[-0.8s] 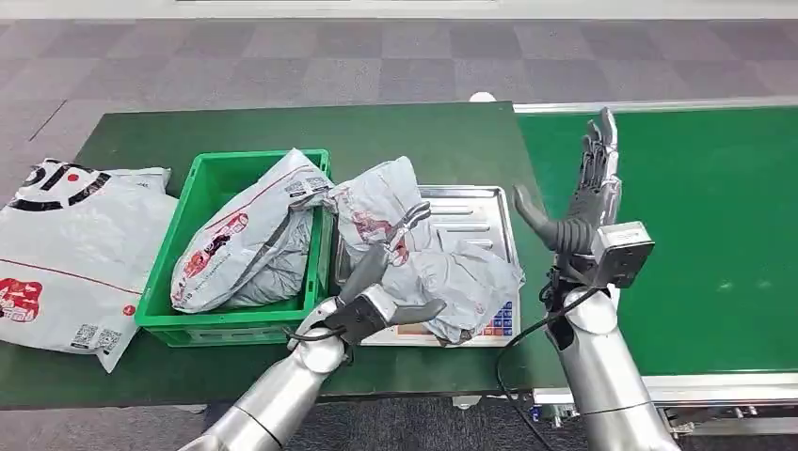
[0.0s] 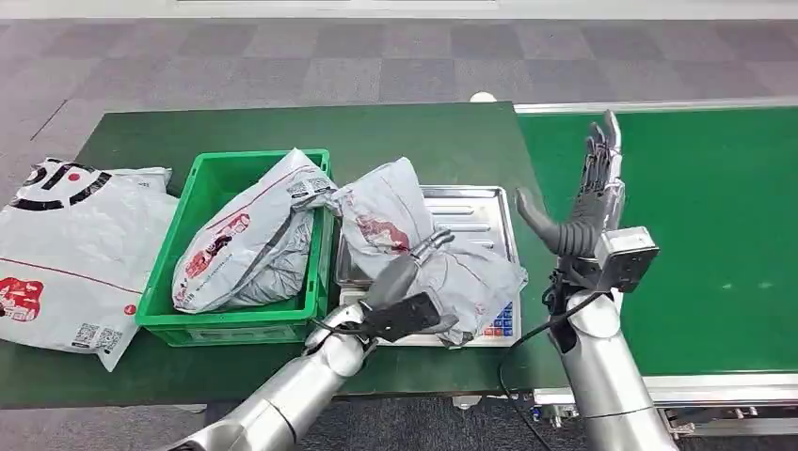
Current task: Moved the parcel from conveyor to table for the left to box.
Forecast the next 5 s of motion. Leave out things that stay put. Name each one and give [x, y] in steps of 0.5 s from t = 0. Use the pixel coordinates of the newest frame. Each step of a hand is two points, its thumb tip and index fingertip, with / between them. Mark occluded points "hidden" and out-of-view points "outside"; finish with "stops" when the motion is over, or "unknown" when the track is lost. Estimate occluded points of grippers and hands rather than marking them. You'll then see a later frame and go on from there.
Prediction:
crumpled gray parcel with red print: [423, 252] [421, 248] [426, 248] [447, 244] [389, 230] [311, 215] [263, 210] [255, 214] [241, 210] [243, 225] [251, 237]
left robot hand: [456, 320]/[449, 234] [456, 309]/[458, 258] [449, 295]/[449, 265] [449, 281]/[455, 239] [397, 257]/[394, 217] [333, 230]/[317, 196] [308, 227]/[290, 197] [310, 235]/[294, 198] [241, 212]/[161, 170] [175, 207]/[64, 155] [161, 177]/[100, 138]
right robot hand: [520, 192]/[610, 113] [507, 194]/[586, 113] [504, 197]/[580, 115] [512, 197]/[591, 116] [518, 206]/[599, 125] [524, 217]/[607, 137] [528, 230]/[610, 150] [528, 240]/[608, 159] [526, 233]/[606, 152] [526, 224]/[606, 143] [528, 215]/[607, 136]

